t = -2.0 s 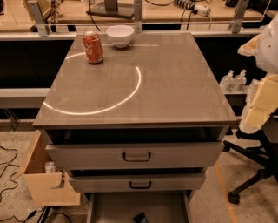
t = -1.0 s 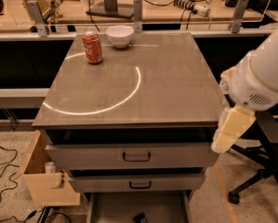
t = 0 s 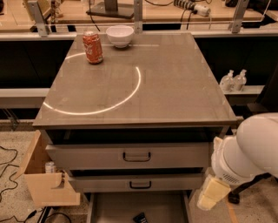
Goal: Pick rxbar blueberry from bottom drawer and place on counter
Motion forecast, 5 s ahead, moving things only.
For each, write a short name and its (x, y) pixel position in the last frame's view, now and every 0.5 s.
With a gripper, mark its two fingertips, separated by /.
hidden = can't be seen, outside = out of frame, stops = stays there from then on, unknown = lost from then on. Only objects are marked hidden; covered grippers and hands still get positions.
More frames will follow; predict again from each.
robot gripper: (202, 207)/(215, 147) (195, 209)/(209, 152) (188, 212)/(202, 157) (174, 218)/(189, 172) (170, 221)/(188, 188) (169, 221)/(186, 189) (168, 221)/(182, 194) outside outside outside outside

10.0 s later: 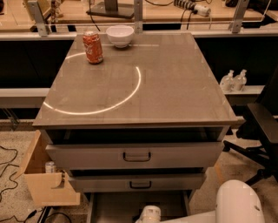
blue rxbar snack bar: (143, 221) (143, 221) (142, 221) (142, 221) (144, 221) (150, 221) (156, 220) (156, 220) (155, 220) (154, 220) (160, 214)
robot gripper: (139, 221)/(149, 217) (141, 221)/(146, 221) (142, 221)/(146, 221) (141, 221)/(145, 221) (143, 221)/(147, 221) (150, 221)/(153, 220) (156, 221)/(159, 218) (155, 221)/(159, 218) (154, 221)/(158, 217) (152, 221)/(156, 215) (156, 217)/(162, 206)

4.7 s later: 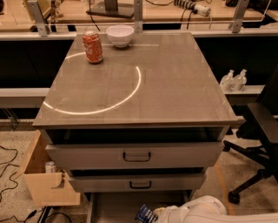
blue rxbar snack bar: (153, 220) (163, 210) (173, 201) (181, 192) (184, 188) (186, 182) (189, 168) (195, 141) (196, 115) (191, 96) (177, 84)
robot gripper: (151, 221)/(156, 214) (159, 215)/(165, 203) (166, 206)/(175, 192) (173, 198)/(183, 182) (177, 195)/(186, 178) (179, 189)/(189, 171) (182, 175)/(192, 157) (188, 148)/(198, 131) (192, 121)/(200, 106) (187, 103)/(193, 90) (174, 90)/(179, 78)

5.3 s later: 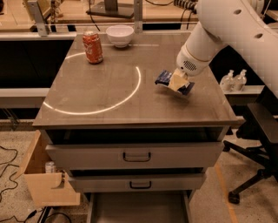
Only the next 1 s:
blue rxbar snack bar: (175, 83) (174, 84) (171, 88)
robot gripper: (172, 88)/(177, 77) (171, 90)/(176, 78) (169, 94)/(175, 79)

